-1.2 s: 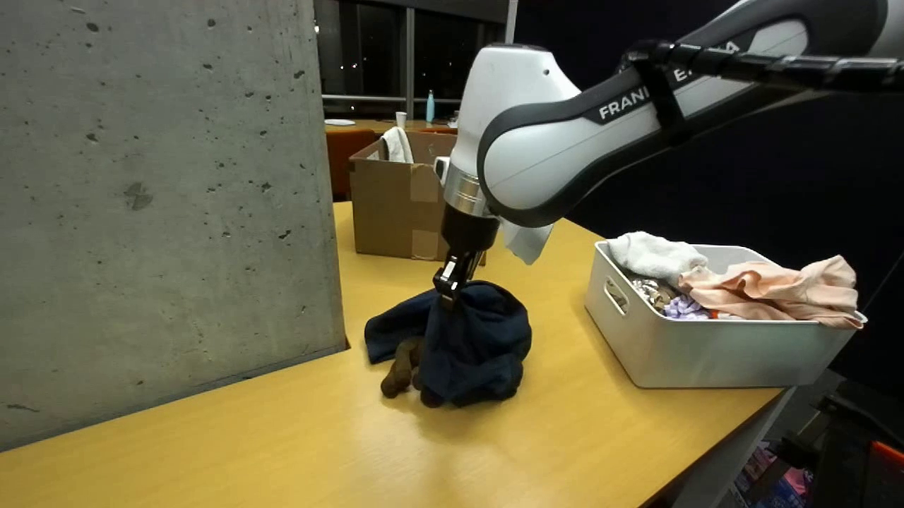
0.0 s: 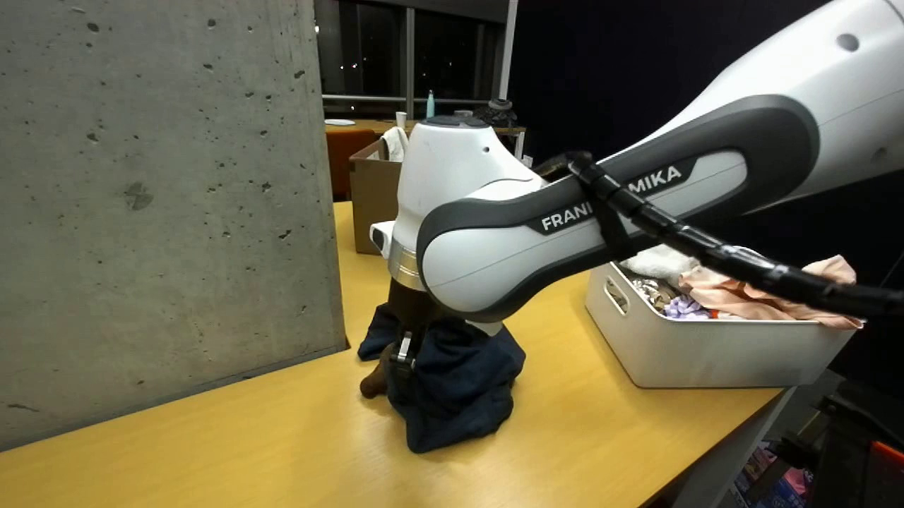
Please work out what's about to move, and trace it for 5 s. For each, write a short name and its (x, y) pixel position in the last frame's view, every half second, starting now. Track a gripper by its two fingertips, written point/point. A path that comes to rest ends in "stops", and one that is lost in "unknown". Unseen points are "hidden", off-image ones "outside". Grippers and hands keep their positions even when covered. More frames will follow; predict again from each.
brown plush toy: (415, 370) (415, 370) (415, 370) (415, 370) (414, 370) (411, 367) (408, 364) (406, 361) (405, 353) (404, 348) (410, 341)
gripper: (405, 370)/(404, 373) (406, 346)/(398, 369) (441, 305)/(428, 343) (455, 327)/(442, 365) (443, 324)/(431, 365) (436, 321)/(425, 364) (427, 321)/(414, 364) (426, 329)/(414, 370) (420, 335)/(412, 361) (418, 341)/(414, 351) (423, 333)/(420, 341)

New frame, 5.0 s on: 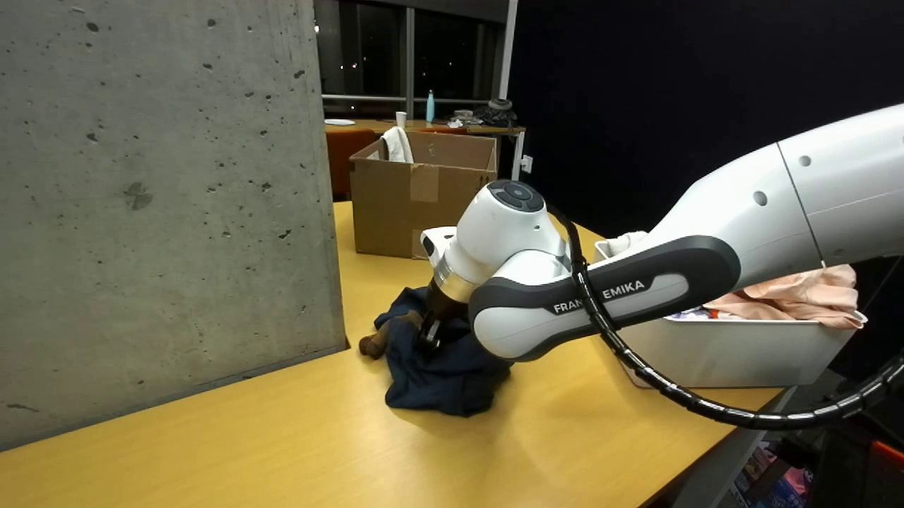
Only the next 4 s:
dark blue cloth: (446, 351) (469, 315) (491, 278) (553, 249) (641, 237) (710, 266) (726, 286) stops
brown plush toy: (410, 341) (434, 304) (459, 266) (519, 237) (601, 224) (662, 255) (678, 284) stops
gripper: (423, 333)/(420, 341) (428, 289)/(425, 296) (454, 240)/(449, 247) (527, 206)/(523, 212) (616, 190)/(612, 195) (693, 239)/(689, 244) (696, 274)/(690, 281) (749, 222)/(735, 242) (722, 176)/(719, 199)

